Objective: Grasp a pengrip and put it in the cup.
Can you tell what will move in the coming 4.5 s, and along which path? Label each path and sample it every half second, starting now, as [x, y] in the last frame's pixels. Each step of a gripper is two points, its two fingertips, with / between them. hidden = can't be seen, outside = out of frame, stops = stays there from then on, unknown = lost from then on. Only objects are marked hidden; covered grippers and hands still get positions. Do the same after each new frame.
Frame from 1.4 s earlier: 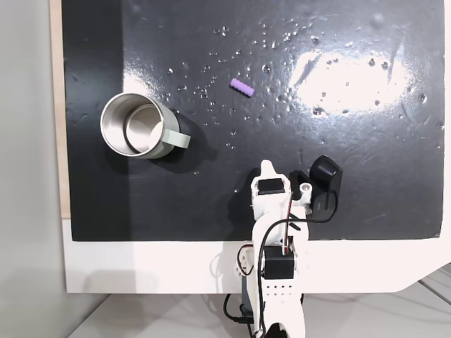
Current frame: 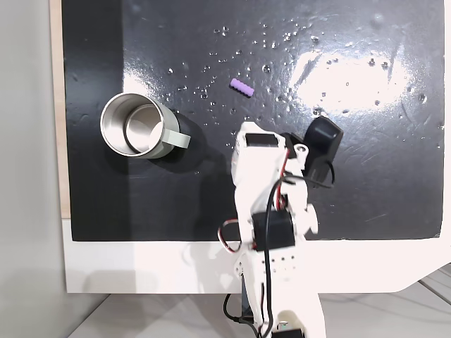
gripper: [248, 126]/[248, 126] [237, 101]/[239, 96] [249, 90]/[258, 73] [248, 94]/[259, 74] [243, 91]/[251, 73] [242, 90]/[242, 89] [231, 92]/[232, 91] [186, 94]/[186, 93] [140, 116]/[140, 115] [132, 121]/[131, 119]

